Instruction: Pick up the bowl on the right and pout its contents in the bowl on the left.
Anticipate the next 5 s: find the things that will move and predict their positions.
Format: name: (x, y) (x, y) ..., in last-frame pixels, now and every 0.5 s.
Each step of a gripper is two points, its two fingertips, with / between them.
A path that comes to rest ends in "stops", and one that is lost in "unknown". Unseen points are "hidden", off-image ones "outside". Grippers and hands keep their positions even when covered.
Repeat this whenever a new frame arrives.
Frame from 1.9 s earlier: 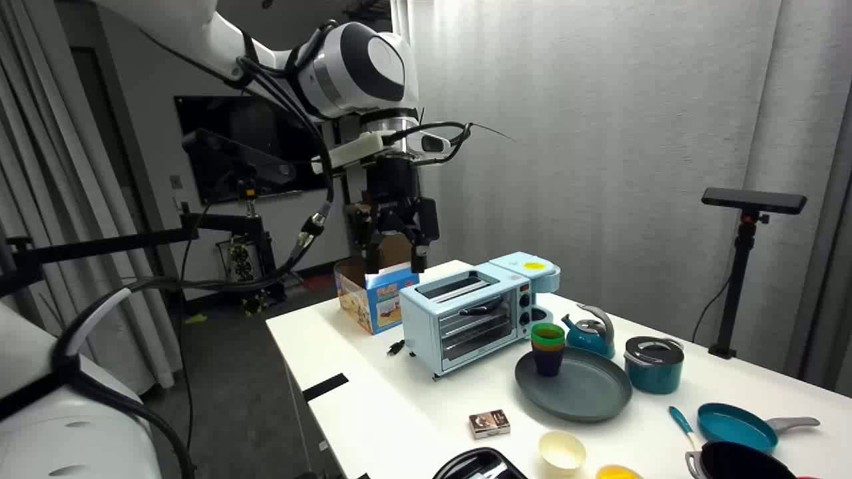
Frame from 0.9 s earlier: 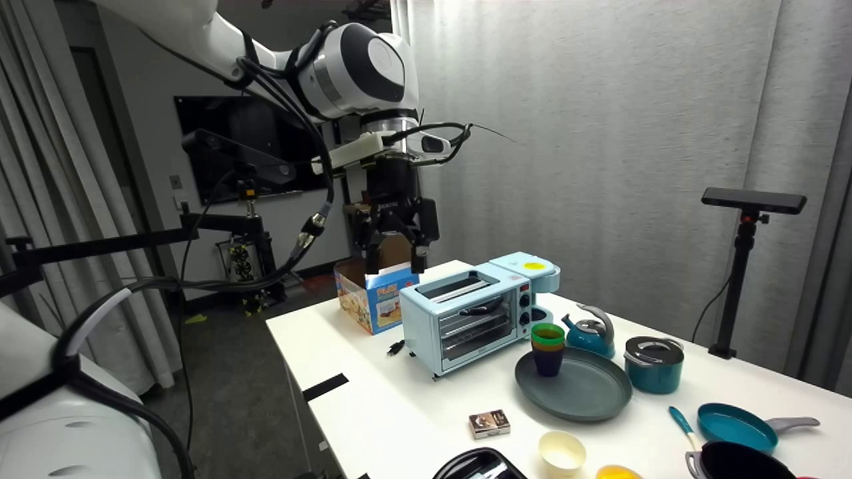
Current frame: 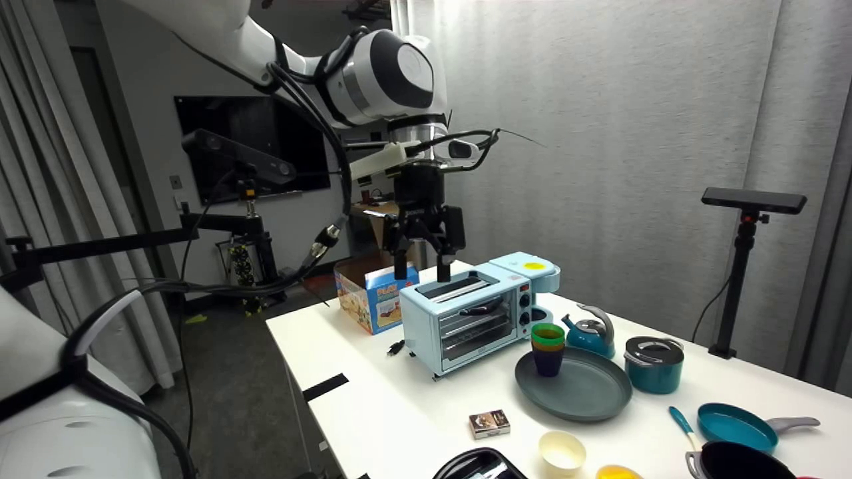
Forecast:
gripper: (446, 281)/(406, 279) (504, 312)/(463, 301) (529, 339)/(488, 319) (537, 351)/(497, 329) (600, 400)/(557, 366) (648, 411)/(600, 375) (653, 414)/(605, 378) (669, 442)/(613, 404) (727, 467)/(650, 434) (739, 462)/(661, 435) outside/(657, 449)

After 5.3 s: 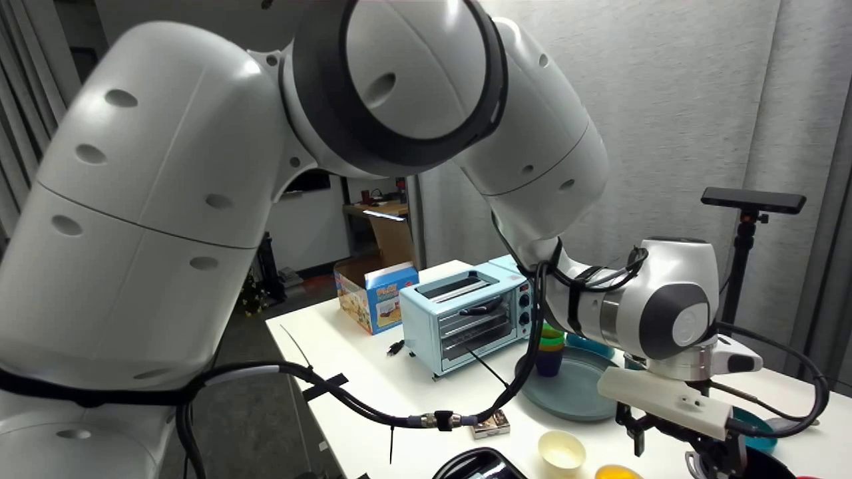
gripper: outside/(644, 456) outside/(638, 465) outside outside/(630, 478) outside/(622, 475) outside/(622, 476) outside/(628, 474) outside/(647, 465) outside/(616, 464) outside outside

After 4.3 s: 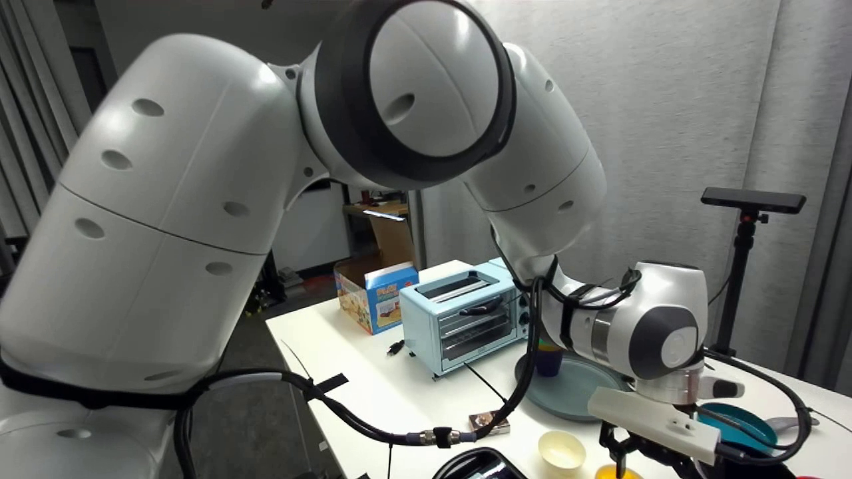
cream bowl: (619, 476) (623, 477) (626, 478) (630, 475) (625, 462) (613, 436) (601, 419) (590, 410) (582, 418) stops
pile of yellow toy fries: (616, 475) (620, 476) (624, 476) (627, 474) (622, 460) (611, 433) (599, 415) (587, 406) (578, 414) stops
single yellow toy fry: (612, 474) (616, 475) (620, 476) (623, 473) (618, 457) (607, 432) (595, 414) (584, 405) (575, 413) (572, 418) hidden
gripper: outside/(624, 478) outside outside outside (655, 474)/(653, 473) (644, 439)/(641, 438) (629, 411)/(626, 411) (618, 404)/(616, 403) (607, 411)/(605, 411) (601, 416)/(599, 416) (597, 414)/(594, 414)

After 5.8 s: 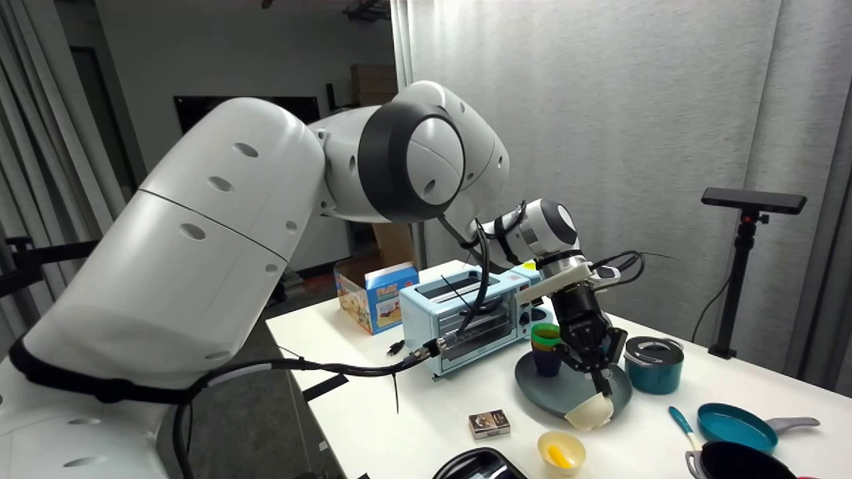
cream bowl: (590, 412) (590, 414) (583, 416) (579, 412) (583, 410) (591, 403) (600, 392) (607, 387) (600, 386) (595, 385) (593, 382)
pile of yellow toy fries: (584, 416) (585, 418) (575, 424) (557, 446) (562, 452) stops
single yellow toy fry: hidden hidden hidden (539, 443) (527, 454) stops
gripper: (609, 395)/(607, 395) (609, 398)/(607, 398) (601, 398)/(600, 399) (597, 394)/(596, 395) (600, 392)/(599, 392) (607, 383)/(606, 384) (613, 367)/(611, 368) (619, 363)/(617, 364) (617, 363)/(615, 364) (604, 360)/(603, 362) (602, 357)/(601, 359)

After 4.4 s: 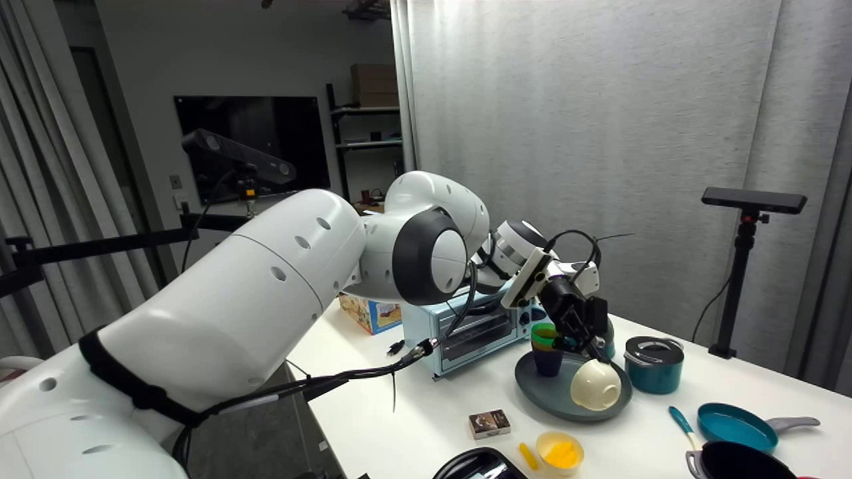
cream bowl: (595, 386) (593, 383) (590, 387) (587, 392) (584, 392) (587, 391) (610, 401) (635, 412) (632, 446) (629, 452) (625, 447)
gripper: (606, 361)/(605, 362) (602, 358)/(601, 359) (599, 362)/(598, 363) (595, 372)/(594, 373) (592, 367)/(591, 369) (594, 366)/(593, 368) (613, 366)/(612, 367) (652, 390)/(651, 391) (652, 438)/(650, 437) (646, 455)/(644, 454) (638, 451)/(637, 450)

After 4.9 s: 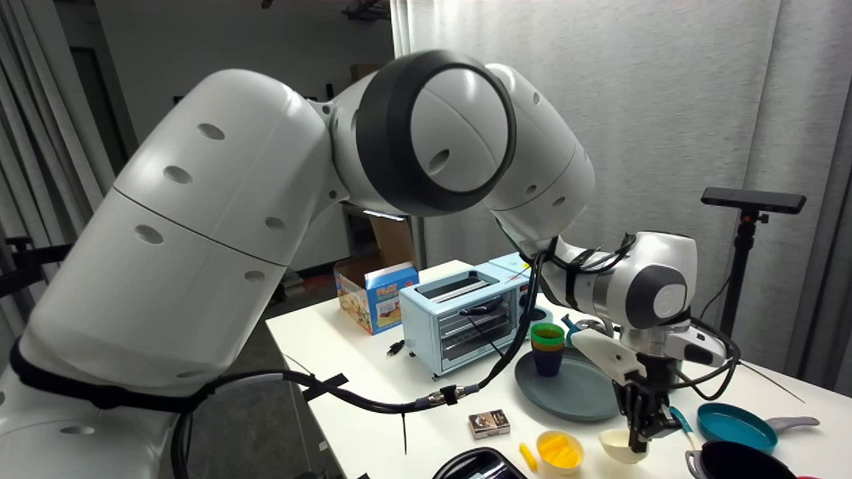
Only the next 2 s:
cream bowl: (624, 446) (626, 456) (628, 464) stops
gripper: (640, 452)/(638, 450) (635, 462)/(625, 449) (638, 478)/(610, 440) (638, 465)/(606, 426) (612, 431)/(584, 402)

